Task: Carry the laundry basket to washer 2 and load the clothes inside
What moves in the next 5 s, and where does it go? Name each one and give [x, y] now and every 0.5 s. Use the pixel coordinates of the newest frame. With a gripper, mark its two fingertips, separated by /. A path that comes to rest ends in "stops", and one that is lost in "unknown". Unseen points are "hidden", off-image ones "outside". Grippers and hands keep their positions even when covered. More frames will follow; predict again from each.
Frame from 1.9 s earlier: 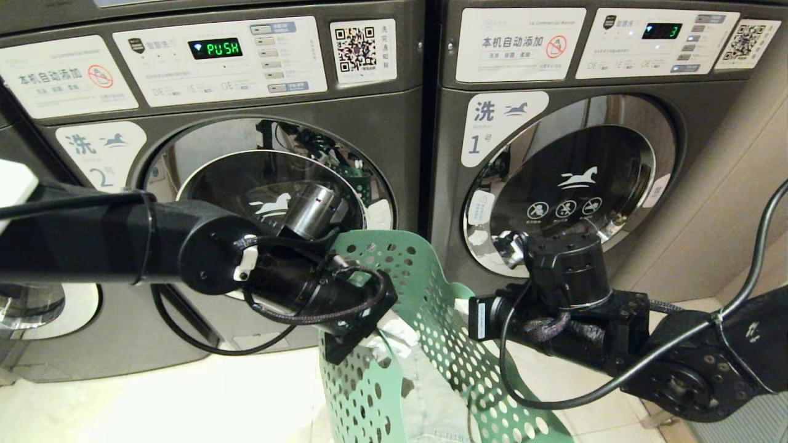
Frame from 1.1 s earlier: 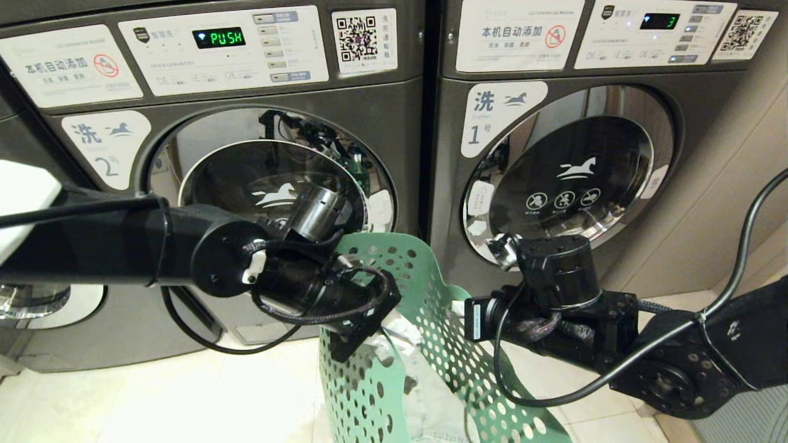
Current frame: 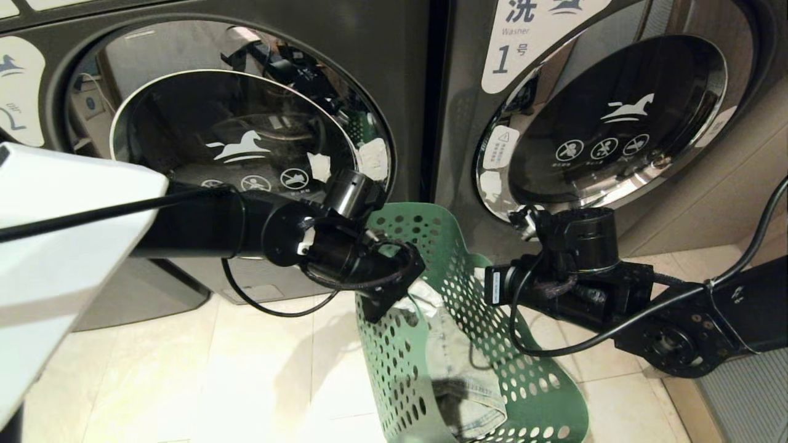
green laundry basket: [465, 335] [475, 323] [477, 317] [478, 311] [472, 303] [461, 293] [456, 290] [456, 289] [454, 289] stops
robot's left gripper: [438, 306]/[444, 300] [448, 301]/[454, 296] [455, 299]/[460, 294] [454, 299]/[459, 295] [447, 296]/[452, 293] [441, 289]/[446, 285] [435, 284]/[440, 281] [434, 284]/[439, 281] [425, 291]/[446, 278] [403, 285]/[436, 264] [385, 286]/[422, 266]
robot's right gripper: [476, 270]/[480, 269] [482, 262]/[486, 262] [478, 262]/[482, 262] [478, 266]/[482, 265] [480, 261]/[484, 260] [479, 264]/[482, 263] [478, 265]/[481, 264] [477, 267]/[481, 266] [463, 273]/[494, 265] [465, 257]/[508, 247] [476, 267]/[525, 255]

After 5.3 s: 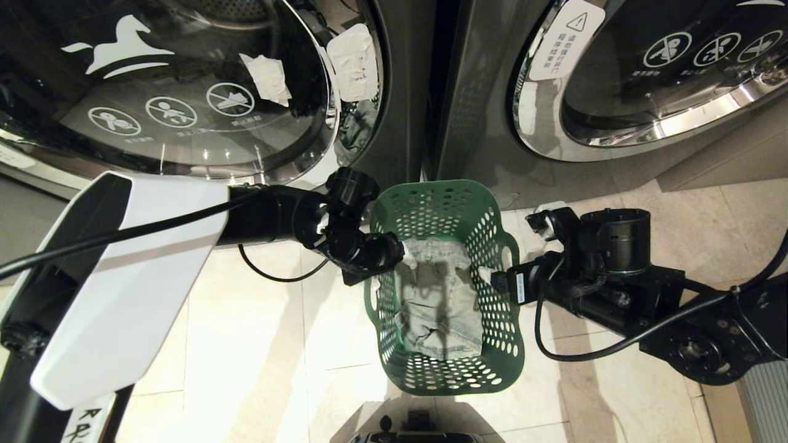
robot's left gripper: [378, 282]/[416, 264] [356, 270]/[398, 253] [311, 257]/[362, 238] [191, 327]/[256, 298] [50, 419]/[127, 364] outside/[110, 439] outside outside outside outside outside
robot's right gripper: [482, 268]/[533, 255] [498, 268]/[553, 252] [549, 312]/[610, 287] [632, 349]/[705, 332] [682, 368]/[767, 358] [690, 367]/[774, 350] [698, 374]/[738, 366] outside outside outside outside

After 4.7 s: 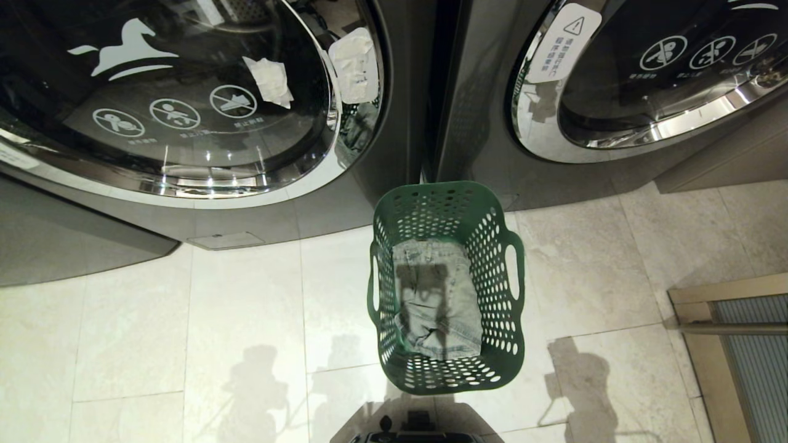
green laundry basket: [447, 289] [447, 289] [447, 289] [447, 289] [447, 289] [447, 289] [447, 289] [445, 293] [442, 304] [440, 316] [439, 331]

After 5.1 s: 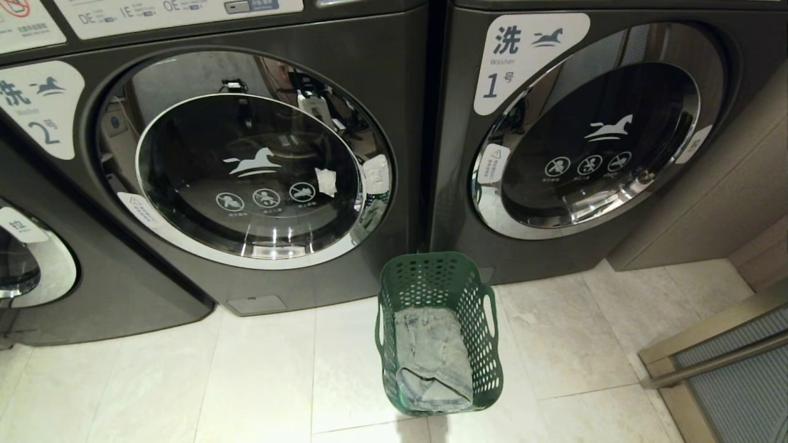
green laundry basket: [438, 335] [438, 351] [437, 363] [455, 365] [473, 367] [478, 368] [478, 368] [457, 368] [430, 367] [398, 367] [364, 367]

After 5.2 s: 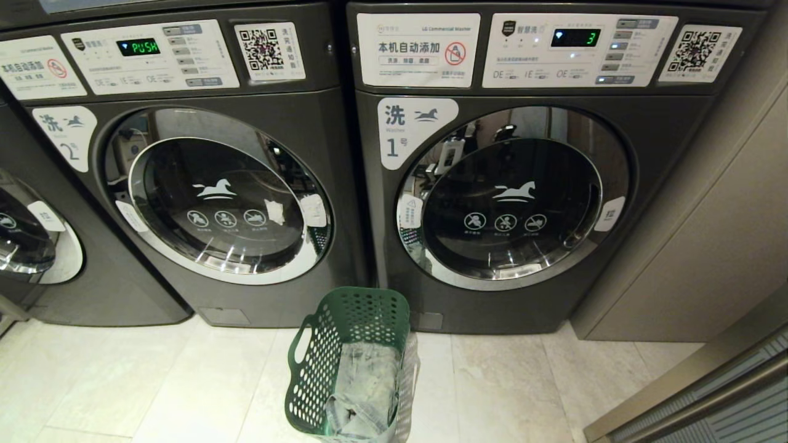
green laundry basket: [351, 367] [351, 367] [348, 354] [345, 343] [343, 332] [341, 322] stops
robot's left gripper: outside outside outside outside outside outside outside [6, 365]/[9, 366] [188, 243]/[190, 243] [230, 193]/[236, 194] [230, 188]/[251, 203]

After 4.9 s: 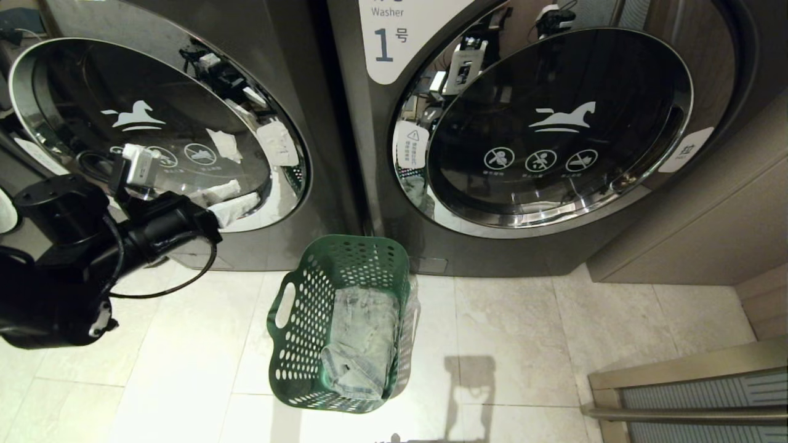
robot's left gripper: [233, 190]/[253, 199] [222, 174]/[250, 197] [231, 174]/[258, 197] [236, 164]/[263, 186] [240, 159]/[267, 179] [254, 159]/[281, 180] [260, 159]/[286, 180] [256, 153]/[284, 172] [261, 150]/[288, 169] [269, 148]/[295, 166] [262, 146]/[286, 158]

